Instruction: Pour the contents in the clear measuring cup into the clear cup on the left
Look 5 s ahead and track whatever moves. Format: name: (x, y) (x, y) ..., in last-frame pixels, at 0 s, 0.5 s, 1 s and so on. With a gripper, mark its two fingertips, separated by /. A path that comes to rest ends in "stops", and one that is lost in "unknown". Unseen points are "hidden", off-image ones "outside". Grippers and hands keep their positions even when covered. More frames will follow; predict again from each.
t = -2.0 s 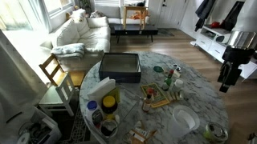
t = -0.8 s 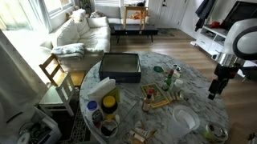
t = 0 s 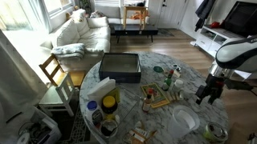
gripper: (209, 104)/(198, 104) (205, 107)/(192, 102) (199, 109)/(186, 102) (197, 112)/(185, 103) (197, 117)/(184, 107) (197, 119)/(184, 110) (198, 120)/(184, 111) (192, 118)/(182, 111) (192, 120)/(183, 113) (189, 119)/(182, 113) (186, 118)/(181, 113)

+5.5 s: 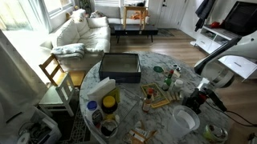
gripper: (185, 119)/(181, 115) (184, 119)/(180, 114) (185, 120)/(182, 115) (189, 116)/(182, 107) (192, 118)/(182, 108) (198, 120)/(184, 112) (198, 123)/(183, 115) (198, 125)/(184, 118) (200, 125)/(185, 119) (200, 126)/(186, 120) (200, 128)/(188, 122)

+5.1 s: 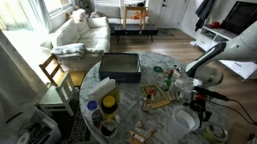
small clear measuring cup: (191, 120) (191, 117) (191, 109) (192, 101) (193, 95) (194, 93) (192, 95) (187, 102) (184, 107) stops
gripper: (199, 128)/(189, 123) (197, 123)/(189, 119) (196, 113)/(188, 109) (198, 103)/(190, 100) (199, 95)/(192, 92) (201, 95)/(195, 92) (199, 95)/(194, 92) (195, 107)/(194, 104) (190, 110)/(190, 111) (189, 109)/(189, 110) (185, 108)/(188, 110)

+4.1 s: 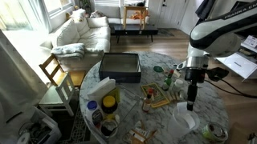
small clear measuring cup: (184, 108) (183, 108) (184, 107) (185, 106) (186, 105) (187, 104) (187, 101) (189, 97) (193, 91) (194, 95) (196, 99)
gripper: (189, 110)/(189, 110) (189, 109)/(189, 110) (185, 108)/(188, 110) (180, 106)/(184, 110) (184, 105)/(190, 109) (186, 107)/(193, 112) (185, 107)/(193, 112) (188, 98)/(193, 101) (195, 92)/(199, 94) (195, 92)/(198, 94) (200, 97)/(200, 97)

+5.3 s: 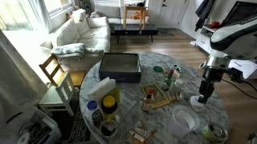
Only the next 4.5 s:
small clear measuring cup: (197, 101) (196, 106) (194, 108) (192, 107) (191, 110) (191, 112) (190, 114) stops
gripper: (203, 104)/(200, 103) (202, 109)/(198, 108) (198, 110)/(193, 108) (195, 109)/(188, 105) (195, 113)/(188, 109) (195, 116)/(187, 111) (195, 118)/(187, 112) (197, 114)/(184, 104) (198, 99)/(186, 90) (201, 91)/(192, 86)

